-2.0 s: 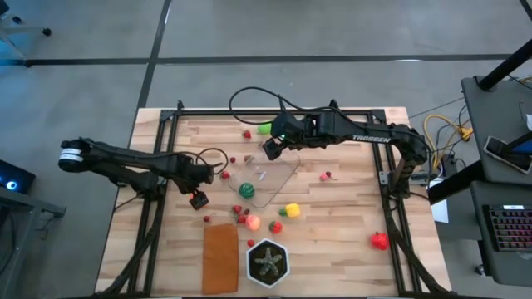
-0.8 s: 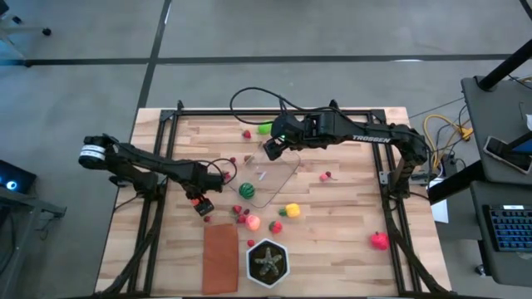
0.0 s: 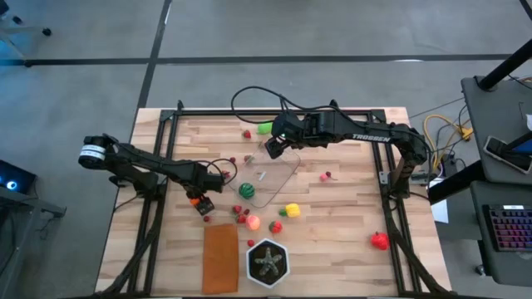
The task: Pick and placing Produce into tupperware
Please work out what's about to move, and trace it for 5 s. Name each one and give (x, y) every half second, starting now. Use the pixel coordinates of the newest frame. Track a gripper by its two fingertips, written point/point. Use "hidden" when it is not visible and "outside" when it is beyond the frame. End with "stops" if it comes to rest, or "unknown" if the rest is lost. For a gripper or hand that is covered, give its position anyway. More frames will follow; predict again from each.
orange toy fruit: (196, 199) (213, 190) (229, 182) (246, 173) (253, 178) (270, 176) (286, 168) stops
robot's left gripper: (198, 193)/(204, 204) (201, 191)/(206, 201) (221, 160)/(225, 172) (251, 165)/(253, 178) (256, 175)/(259, 187) (258, 158)/(265, 174) (242, 144)/(252, 158) (233, 137)/(243, 150) stops
robot's right gripper: (273, 143)/(290, 133) (273, 142)/(290, 133) (290, 122)/(310, 116) (337, 122)/(358, 120) (342, 139)/(362, 138) (347, 139)/(366, 140) (338, 123)/(356, 124) (331, 123)/(348, 122) (330, 123)/(346, 123) (333, 123)/(345, 122) (326, 121)/(338, 119)

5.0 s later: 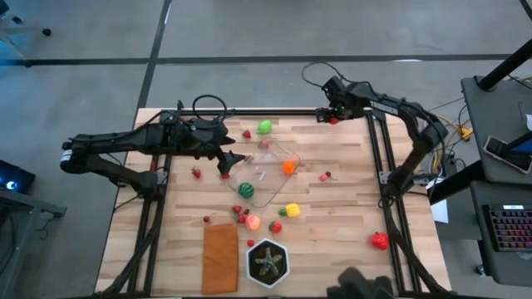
red toy tomato: (333, 118) (308, 136) (283, 155) (260, 167) (250, 176) stops
robot's left gripper: (234, 140)/(243, 154) (233, 141)/(241, 156) (220, 143)/(227, 157) (209, 154)/(216, 167) (202, 173)/(208, 187) (195, 171)/(205, 183) (196, 166)/(208, 175) (193, 167)/(203, 178) (198, 167)/(205, 173) (198, 169)/(203, 174) (208, 164)/(213, 168)
robot's right gripper: (326, 121)/(338, 119) (300, 145)/(311, 140) (274, 163)/(283, 156) (268, 157)/(282, 144) (278, 132)/(295, 117) (287, 135)/(304, 122) stops

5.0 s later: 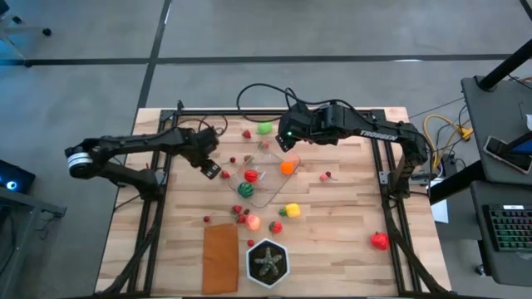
robot's left gripper: (208, 164)/(213, 168) (230, 156)/(233, 160) (253, 167)/(255, 172) (260, 167)/(263, 175) (232, 155)/(238, 169) (221, 144)/(229, 154) (211, 146)/(219, 157) (204, 157)/(212, 167) (213, 154)/(220, 163) (215, 157)/(221, 166) (217, 161)/(222, 171)
robot's right gripper: (288, 131)/(306, 120) (292, 123)/(311, 113) (305, 119)/(325, 110) (311, 122)/(331, 112) (313, 123)/(332, 113) (309, 135)/(328, 125) (317, 151)/(335, 140) (336, 174)/(354, 169) (364, 218)/(374, 202) (377, 243)/(381, 223) (380, 246)/(388, 227)

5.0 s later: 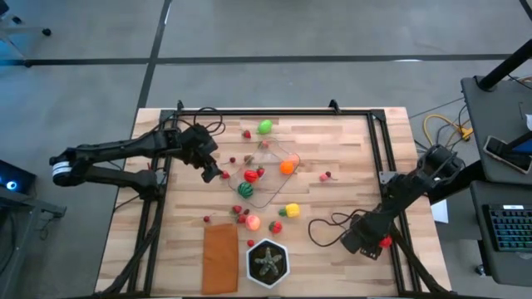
red toy pomegranate: (383, 239) (383, 242) hidden hidden hidden (315, 174) (293, 179) (271, 184) (266, 192) stops
robot's left gripper: (217, 161)/(222, 171) (220, 160)/(225, 170) (221, 159)/(227, 169) (222, 158)/(228, 168) (223, 157)/(228, 167) (222, 160)/(229, 168) (220, 163)/(226, 171) (216, 167)/(223, 175) (214, 172)/(217, 184) (221, 167)/(224, 180) (225, 169)/(228, 182)
robot's right gripper: (380, 246)/(388, 227) (382, 256)/(388, 236) (379, 254)/(388, 236) (380, 252)/(387, 238) (351, 229)/(363, 221) (308, 179)/(317, 173) (275, 176)/(283, 166) (271, 161)/(281, 146) (289, 154)/(302, 141) (292, 161)/(304, 148) (293, 169)/(305, 154)

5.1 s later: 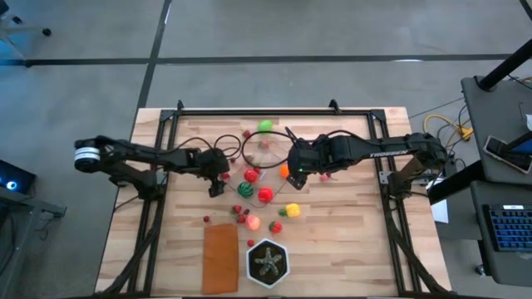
toy strawberry: (224, 174) (226, 176) (228, 169) (240, 162) (255, 171) (261, 179) (265, 184) stops
robot's left gripper: (225, 170)/(228, 183) (229, 172)/(230, 180) (231, 169)/(233, 174) (246, 154)/(247, 161) (260, 164)/(262, 174) (213, 174)/(222, 184) (199, 193)/(208, 203) (203, 207)/(211, 218) (206, 214)/(212, 221) stops
robot's right gripper: (294, 169)/(306, 155) (297, 171)/(308, 156) (299, 168)/(311, 155) (304, 159)/(317, 145) (307, 159)/(320, 146) (308, 160)/(321, 146) (314, 162)/(328, 149) (321, 164)/(335, 153) stops

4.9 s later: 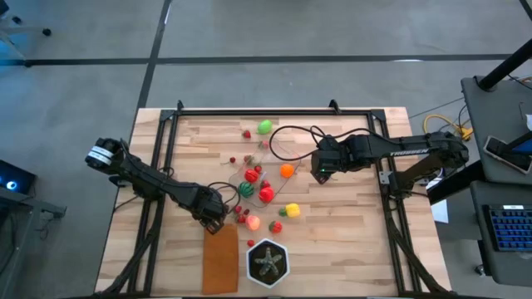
dark red cherry: hidden hidden (246, 176) (256, 187) stops
robot's left gripper: (207, 217)/(210, 220) (218, 183)/(221, 186) (250, 168)/(252, 172) (250, 166)/(255, 178) (226, 163)/(234, 174) (220, 164)/(227, 174) (215, 161)/(224, 171) (210, 159)/(219, 168) (212, 152)/(220, 161) stops
robot's right gripper: (321, 165)/(335, 153) (321, 164)/(335, 152) (323, 160)/(338, 150) (332, 164)/(348, 154) (326, 190)/(336, 177) (326, 185)/(334, 171) (326, 185)/(331, 170) (323, 186)/(328, 171) (322, 187)/(327, 172) (320, 185)/(327, 172) (319, 184)/(327, 175)

